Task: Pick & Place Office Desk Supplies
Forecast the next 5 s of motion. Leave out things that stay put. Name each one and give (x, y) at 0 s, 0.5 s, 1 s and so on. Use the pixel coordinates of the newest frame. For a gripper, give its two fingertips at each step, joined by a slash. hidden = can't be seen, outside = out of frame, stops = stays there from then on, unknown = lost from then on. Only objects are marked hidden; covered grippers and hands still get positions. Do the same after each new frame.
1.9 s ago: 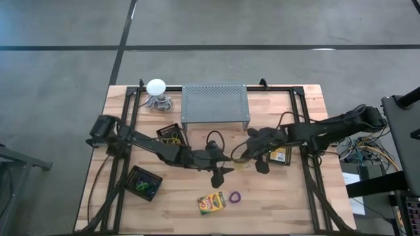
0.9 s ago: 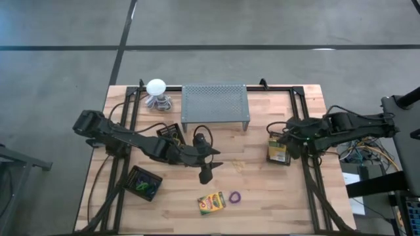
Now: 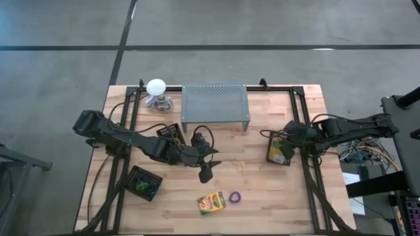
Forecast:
yellow crayon box: (211, 203) (211, 203) (211, 203) (211, 203) (211, 198) (211, 185) (210, 180) (210, 180) (212, 178) (214, 175) (216, 173)
robot's left gripper: (219, 152)/(222, 162) (216, 153)/(219, 162) (210, 161)/(213, 171) (211, 184)/(211, 194) (215, 205)/(212, 216) (211, 187)/(208, 196) (214, 181)/(212, 191) (197, 190)/(201, 198) (200, 188)/(205, 194) (207, 180)/(212, 187) (212, 178)/(211, 187)
robot's right gripper: (280, 143)/(280, 143) (279, 142)/(281, 140) (277, 142)/(281, 136) (267, 142)/(270, 135) (262, 148)/(265, 140) (260, 148)/(264, 141) (250, 156)/(252, 149) (239, 173)/(240, 165) (232, 181)/(233, 175) (227, 185)/(228, 178) (228, 177)/(227, 168)

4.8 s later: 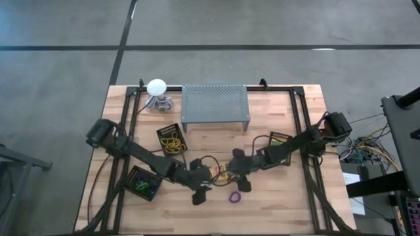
robot's left gripper: (210, 181)/(212, 190) (211, 174)/(211, 183) (209, 174)/(210, 183) (208, 173)/(209, 182) (206, 176)/(207, 185) (203, 176)/(203, 185) (204, 176)/(205, 185) (205, 176)/(205, 185) (207, 177)/(207, 186) (198, 173)/(198, 182) (206, 171)/(206, 179)
robot's right gripper: (229, 181)/(227, 172) (231, 182)/(231, 173) (229, 184)/(229, 175) (226, 184)/(226, 176) (226, 183)/(226, 176) (224, 184)/(224, 177) (223, 183)/(223, 177) (222, 179)/(222, 179) (224, 177)/(224, 177) stops

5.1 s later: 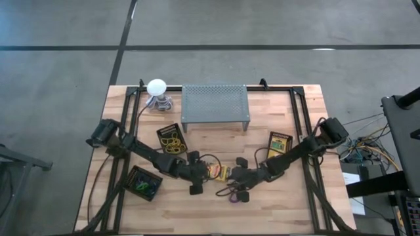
robot's left gripper: (206, 170)/(207, 178) (207, 169)/(208, 178) (208, 174)/(208, 183) (212, 175)/(212, 184) (200, 167)/(201, 175) (203, 168)/(203, 177) (204, 169)/(205, 177) stops
robot's right gripper: (227, 185)/(227, 180) (227, 185)/(227, 180) (225, 176)/(225, 171) (226, 171)/(227, 166) (227, 169)/(228, 165) (225, 169)/(227, 166) (224, 169)/(228, 166) (225, 170)/(228, 167) (228, 168)/(231, 164) (226, 167)/(229, 163) (222, 173)/(225, 168)

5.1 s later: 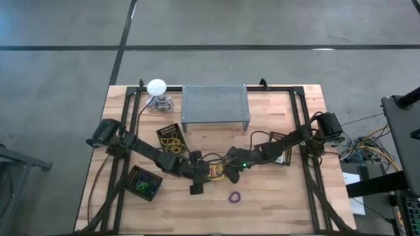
robot's right gripper: (222, 173)/(224, 168) (224, 171)/(226, 167) (225, 172)/(228, 167) (223, 172)/(226, 168) (228, 175)/(230, 170) (230, 180)/(232, 176) (226, 181)/(228, 177) (225, 178)/(227, 173) (224, 175)/(226, 171) (221, 172)/(224, 168) (220, 170)/(223, 166)

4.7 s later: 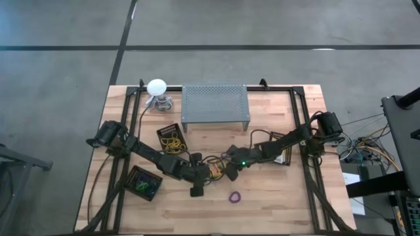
yellow crayon box: (215, 170) (215, 170) (215, 169) (226, 163) (237, 158) (256, 150) (279, 140) stops
robot's left gripper: (206, 173)/(206, 181) (206, 172)/(207, 181) (206, 171)/(207, 180) (203, 166)/(204, 175) (203, 162)/(203, 171) stops
robot's right gripper: (220, 172)/(223, 167) (220, 170)/(222, 167) (220, 170)/(222, 169) (224, 166)/(224, 165) (229, 159)/(230, 158) (255, 152)/(255, 151) (279, 142)/(280, 142) (278, 142)/(280, 142) (277, 142)/(281, 140) (278, 141)/(284, 139) (280, 141)/(286, 138)

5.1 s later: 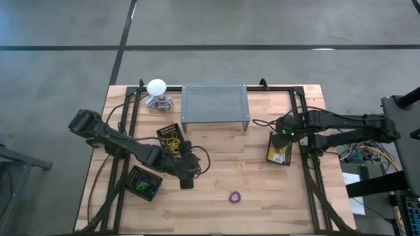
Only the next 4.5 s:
thin yellow rubber band: (238, 165) (238, 165) (238, 165) (238, 165) (238, 165) (238, 165) (238, 165) (236, 165) (231, 164) (222, 166)
robot's left gripper: (201, 160)/(201, 169) (198, 160)/(199, 169) (205, 161)/(206, 170) (218, 163)/(218, 173) (212, 163)/(213, 173) (208, 165)/(209, 176) (208, 165)/(209, 175) (208, 165)/(209, 175) (209, 165)/(210, 175) (214, 164)/(214, 174)
robot's right gripper: (281, 141)/(288, 139) (278, 146)/(285, 142) (257, 152)/(260, 147) (255, 157)/(257, 150) (243, 173)/(241, 165) (240, 176)/(239, 170) (240, 172)/(240, 171) (238, 170)/(238, 170) (233, 166)/(233, 166) (224, 167)/(224, 167)

